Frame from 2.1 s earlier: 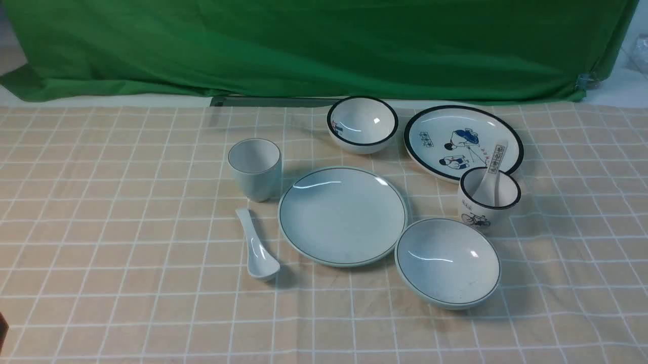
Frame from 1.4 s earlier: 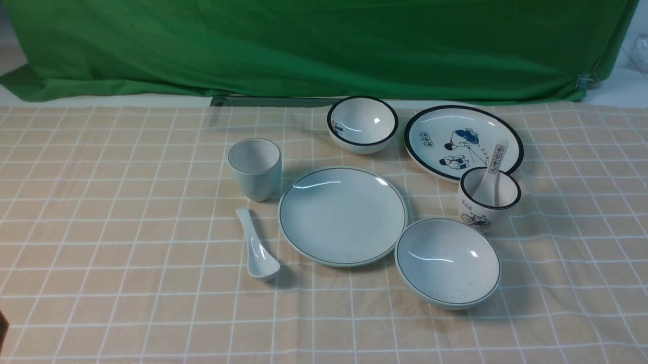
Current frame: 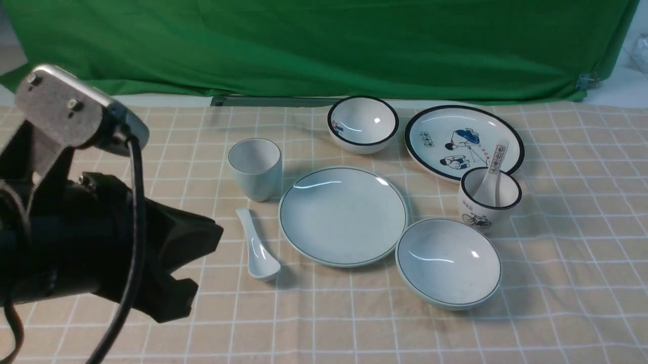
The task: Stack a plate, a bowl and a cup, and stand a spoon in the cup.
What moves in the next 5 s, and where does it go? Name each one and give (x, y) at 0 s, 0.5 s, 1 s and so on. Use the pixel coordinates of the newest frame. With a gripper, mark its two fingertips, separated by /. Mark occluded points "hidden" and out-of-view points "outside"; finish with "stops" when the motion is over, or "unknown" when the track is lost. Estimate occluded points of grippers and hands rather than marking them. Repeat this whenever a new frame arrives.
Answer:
plain pale bowl: (448, 263) (448, 263) (448, 263) (421, 240) (389, 210) (367, 208) (345, 205) stops
plain pale cup: (255, 169) (255, 169) (255, 169) (255, 169) (255, 169) (255, 169) (255, 169) (255, 169) (255, 169) (297, 169) (328, 179)
robot's left gripper: (209, 233)/(210, 234) (200, 231)/(202, 233) (97, 252)/(99, 254) (88, 276)/(90, 278) (81, 273)/(83, 275) (78, 278)/(80, 280) (115, 268)/(117, 270) (235, 188)/(239, 191) (251, 154)/(270, 173) (272, 162)/(274, 164) (352, 209)/(353, 211)
robot's right gripper: outside (605, 307)/(610, 305) (433, 300)/(457, 277) (413, 297)/(425, 285) (350, 241)/(354, 236) (319, 235)/(324, 228) (320, 237)/(347, 205) (456, 223)/(463, 215) (563, 330)/(574, 320) (595, 327)/(607, 316) (594, 325)/(607, 312)

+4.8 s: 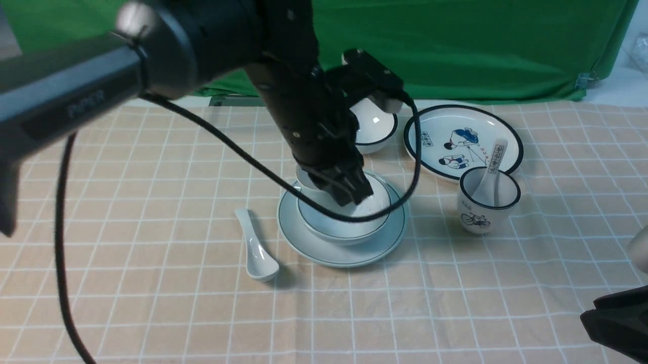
plain pale cup: (322, 170) (338, 192) (344, 196) stops
plain white spoon: (258, 247) (258, 247) (258, 247) (258, 247) (247, 244) (227, 240) (325, 107) (345, 138) (350, 163) stops
robot's left gripper: (343, 192)/(345, 194) (350, 209)/(354, 214) (324, 164)/(353, 189) (224, 208)/(242, 211) (230, 222)/(259, 222) (245, 203)/(253, 204) (341, 70)/(351, 74) (367, 105)/(375, 108) (347, 114)/(375, 125) (215, 86)/(224, 90) (103, 237)/(103, 237)
robot's right gripper: (593, 324)/(607, 312) (595, 330)/(609, 317) (596, 332)/(611, 319) (587, 321)/(602, 306) (587, 322)/(603, 306) (587, 323)/(604, 307) (581, 314)/(598, 298) (580, 312)/(596, 296) (580, 312)/(598, 296) outside outside

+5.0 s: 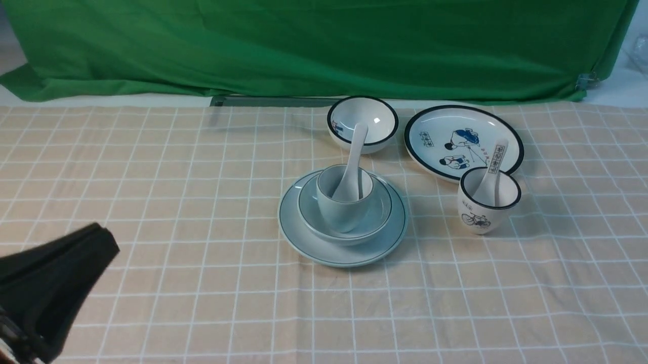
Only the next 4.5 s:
robot's left gripper: (103, 237)/(103, 237) (139, 315)/(140, 315) (145, 340)/(145, 340) (145, 340)/(145, 340) (145, 340)/(145, 340) (46, 269)/(47, 270) (6, 320)/(7, 320) outside stops

